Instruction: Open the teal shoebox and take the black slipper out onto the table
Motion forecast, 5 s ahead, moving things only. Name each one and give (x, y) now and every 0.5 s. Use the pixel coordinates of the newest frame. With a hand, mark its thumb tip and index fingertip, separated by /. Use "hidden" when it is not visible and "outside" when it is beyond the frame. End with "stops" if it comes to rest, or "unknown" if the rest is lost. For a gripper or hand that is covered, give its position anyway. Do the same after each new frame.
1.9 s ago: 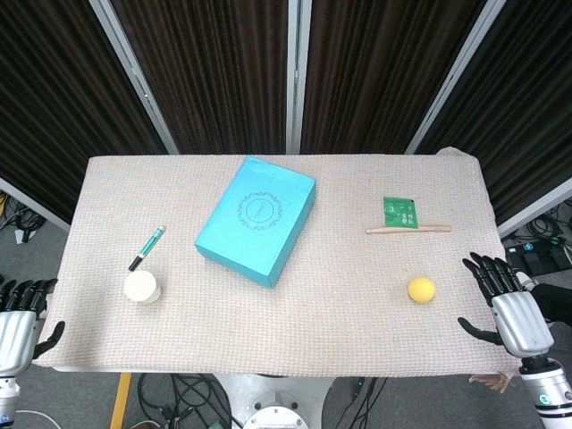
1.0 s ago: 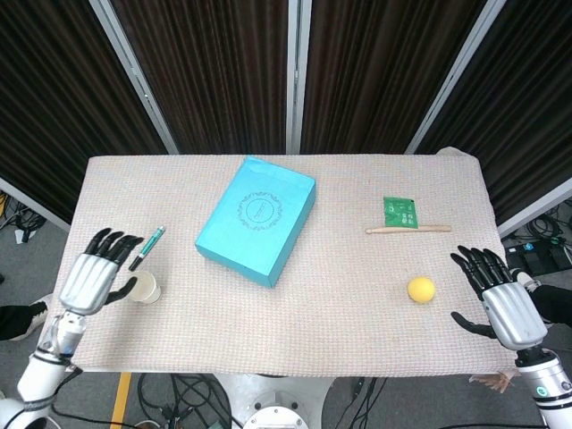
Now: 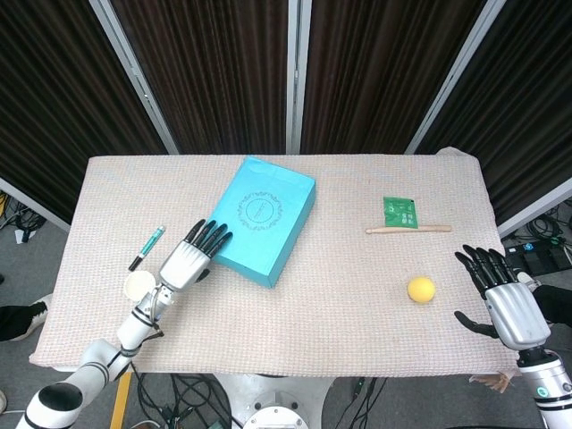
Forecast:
teal shoebox: (256, 221) (256, 221) (256, 221) (256, 218) (255, 217) (257, 207) (236, 200) (226, 192) (224, 190) (230, 202) (231, 205)
black slipper: hidden hidden hidden hidden hidden (271, 226) (270, 226) (265, 226) (260, 225) stops
left robot hand: (208, 272)/(231, 233) (219, 270)/(240, 231) (220, 263)/(238, 232) (215, 256)/(226, 228) (210, 255)/(214, 226) (212, 246)/(211, 215) (195, 233)/(182, 212) (173, 219)/(164, 202) (161, 210)/(157, 198) (134, 203)/(126, 188) (196, 228)/(190, 186)

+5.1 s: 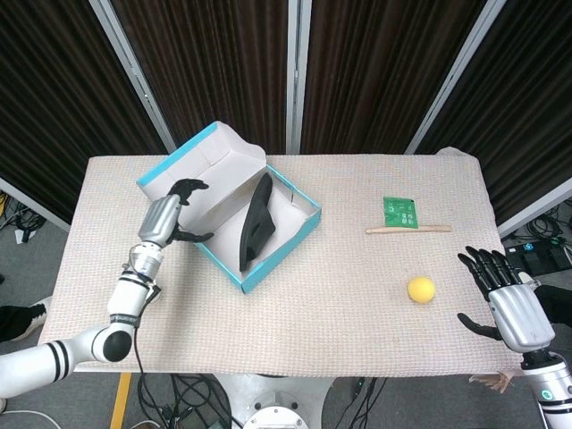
teal shoebox: (231, 205) (231, 205) (231, 205) (231, 205) (231, 205) (231, 205) (231, 205) (232, 205) (236, 202) (242, 198) (242, 198)
black slipper: (256, 223) (256, 223) (256, 223) (256, 223) (255, 223) (253, 221) (251, 218) (251, 216) (254, 210) (270, 215) (299, 252)
left robot hand: (213, 235)/(208, 186) (244, 248)/(248, 194) (251, 241)/(272, 189) (254, 239)/(282, 194) (253, 236)/(279, 204) (252, 231)/(274, 208) (250, 228)/(271, 207) (254, 222)/(269, 194) (258, 204)/(260, 175) (264, 205)/(266, 178) (292, 237)/(304, 215)
right robot hand: (458, 315)/(459, 255) (459, 312)/(459, 253) (462, 313)/(464, 253) (464, 313)/(467, 253) (467, 314)/(470, 254) (468, 314)/(472, 254) (470, 314)/(474, 254) (470, 314)/(474, 254) (466, 313)/(469, 253) stops

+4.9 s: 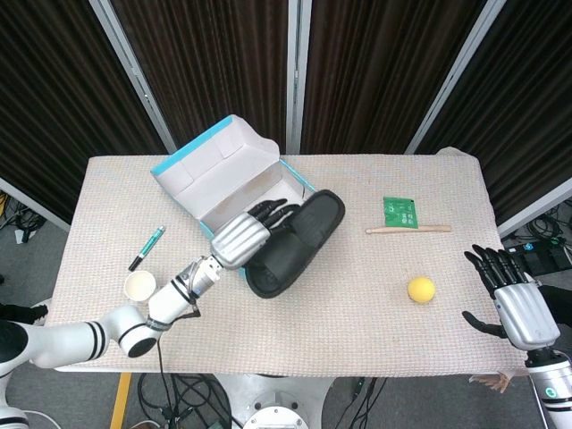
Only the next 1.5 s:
black slipper: (294, 244) (318, 284) (315, 292) (315, 292)
left robot hand: (285, 230)/(299, 206) (317, 266)/(328, 249) (282, 288)/(302, 229) (113, 249)/(102, 194)

